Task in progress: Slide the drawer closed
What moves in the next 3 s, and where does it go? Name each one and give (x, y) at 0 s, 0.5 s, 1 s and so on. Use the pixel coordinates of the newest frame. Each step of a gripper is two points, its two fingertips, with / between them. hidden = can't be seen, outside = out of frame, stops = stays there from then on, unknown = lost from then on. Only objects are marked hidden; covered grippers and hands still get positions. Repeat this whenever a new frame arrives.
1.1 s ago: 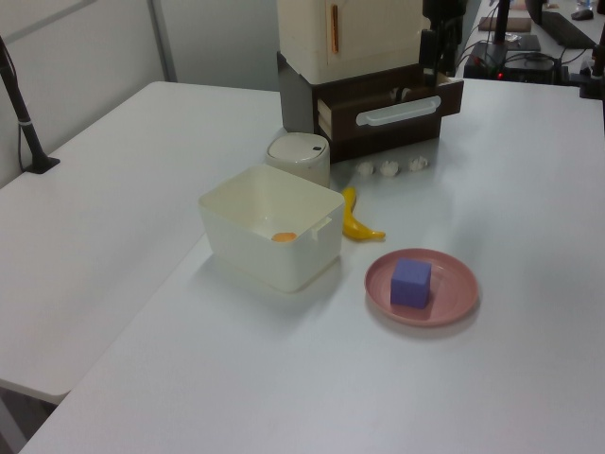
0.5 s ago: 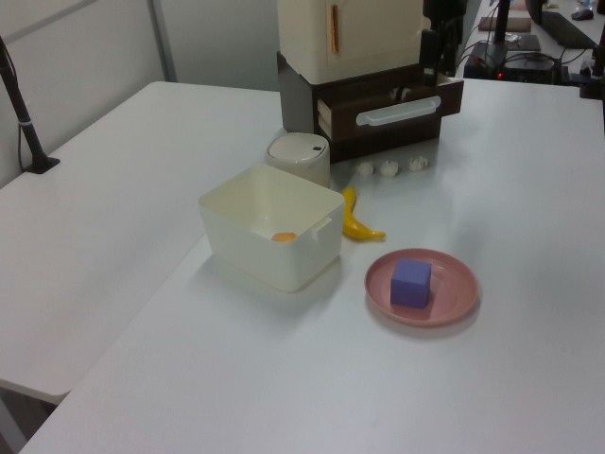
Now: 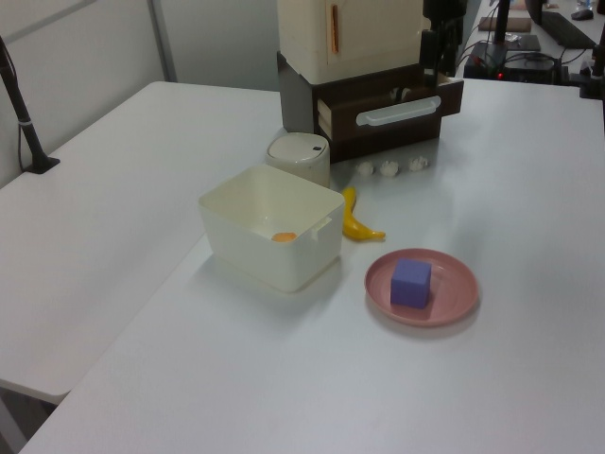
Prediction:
dark brown drawer with white handle: (389, 106) (389, 106) (389, 106) (388, 106) (387, 104) (377, 92) (375, 89)
gripper: (448, 72)/(432, 87) (448, 80)/(434, 91) (442, 109)/(441, 110) (418, 134)/(418, 134) (402, 128)/(401, 128) (394, 109)/(394, 109) (394, 107)/(394, 107)

